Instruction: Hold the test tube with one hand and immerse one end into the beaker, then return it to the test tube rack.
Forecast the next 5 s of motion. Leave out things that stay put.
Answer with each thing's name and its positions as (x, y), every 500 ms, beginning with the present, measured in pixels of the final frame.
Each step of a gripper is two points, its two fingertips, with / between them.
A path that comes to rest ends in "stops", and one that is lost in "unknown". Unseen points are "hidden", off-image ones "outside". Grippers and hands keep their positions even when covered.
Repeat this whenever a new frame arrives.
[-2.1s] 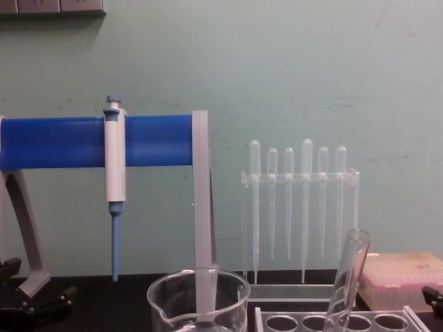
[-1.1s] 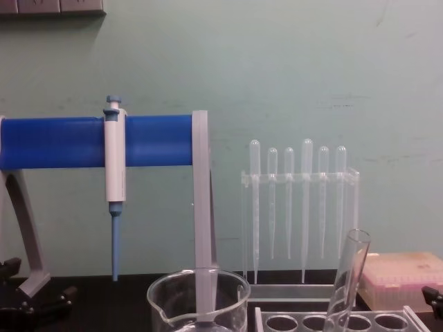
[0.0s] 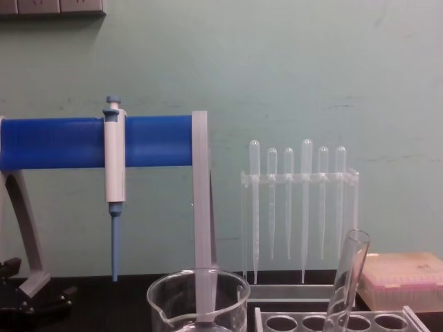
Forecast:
glass test tube: (337, 325) (337, 325) (337, 325) (338, 324) (339, 321) (340, 319) (341, 307) (341, 253) (342, 198) (342, 193) (342, 190)
robot's right gripper: outside (397, 330)/(399, 280) (347, 309)/(355, 264) (324, 300)/(336, 260) (324, 294)/(334, 264) (331, 282)/(334, 272) (332, 268)/(334, 258) (327, 212)/(328, 202) (328, 156)/(329, 149) (328, 149)/(328, 142) (327, 149)/(328, 142)

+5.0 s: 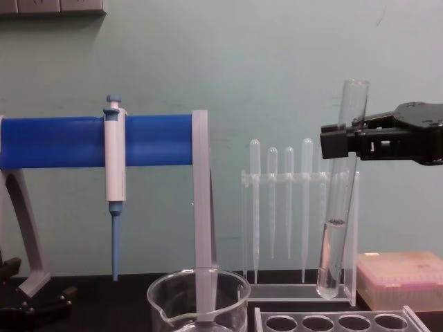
glass test tube: (342, 190) (342, 190) (342, 190) (342, 190) (342, 190) (342, 190) (342, 190) (342, 190) (342, 190) (326, 181) (266, 160)
robot's right gripper: (327, 149)/(328, 142) (328, 149)/(328, 142) (328, 149)/(328, 142) (328, 149)/(328, 142) (328, 149)/(328, 142) (328, 149)/(328, 142) (328, 149)/(328, 142) (328, 149)/(328, 142) (328, 149)/(328, 142) (317, 144)/(317, 137) (251, 115)/(253, 110)

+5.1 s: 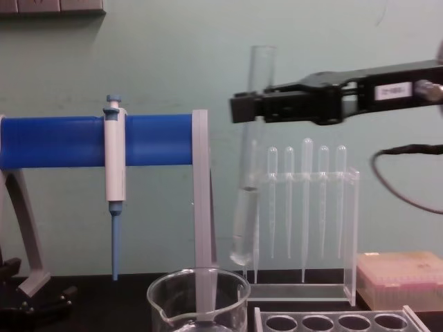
glass test tube: (252, 156) (205, 183) (201, 248) (208, 288) (212, 298) stops
robot's right gripper: (240, 114)/(243, 108) (186, 143)/(191, 137) (178, 212)/(184, 203) (190, 254)/(195, 244) (191, 268)/(196, 257) stops

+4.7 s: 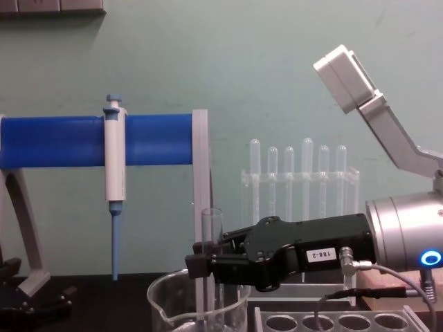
glass test tube: (214, 301) (214, 301) (214, 301) (214, 301) (214, 301) (214, 301) (214, 301) (214, 301) (213, 300) (210, 273) (237, 226)
robot's right gripper: (193, 267)/(199, 256) (193, 267)/(199, 256) (193, 267)/(199, 256) (193, 267)/(199, 256) (193, 267)/(199, 256) (193, 267)/(199, 256) (193, 267)/(199, 256) (193, 267)/(199, 256) (193, 267)/(199, 256) (189, 243)/(194, 233) (200, 157)/(205, 151)

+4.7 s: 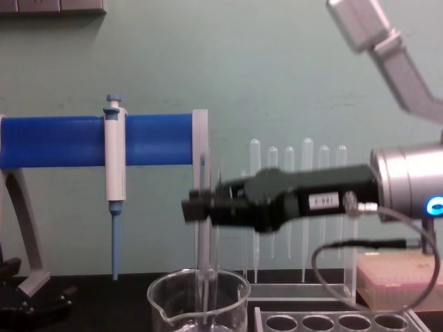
glass test tube: (208, 255) (257, 206) (305, 158) (329, 214) (333, 244) (333, 263) (329, 288) (328, 301) (329, 305) (332, 317) (334, 326)
robot's right gripper: (189, 215)/(195, 206) (219, 130)/(224, 125) (292, 115)/(294, 110) (322, 175)/(324, 168) (318, 200)/(320, 192) (317, 220)/(319, 211) (311, 255)/(314, 245) (311, 267)/(313, 256) (311, 269)/(313, 258) (307, 274)/(313, 254) (302, 227)/(316, 191)

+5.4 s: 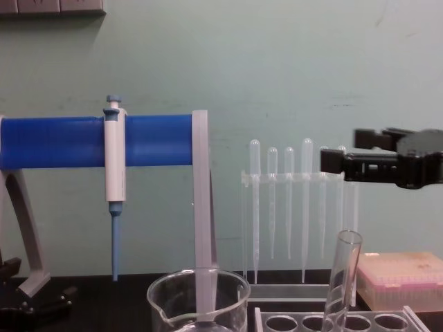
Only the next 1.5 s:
robot's right gripper: (325, 164)/(357, 140) (364, 210)/(414, 189) (361, 224)/(411, 202) (360, 224)/(410, 201)

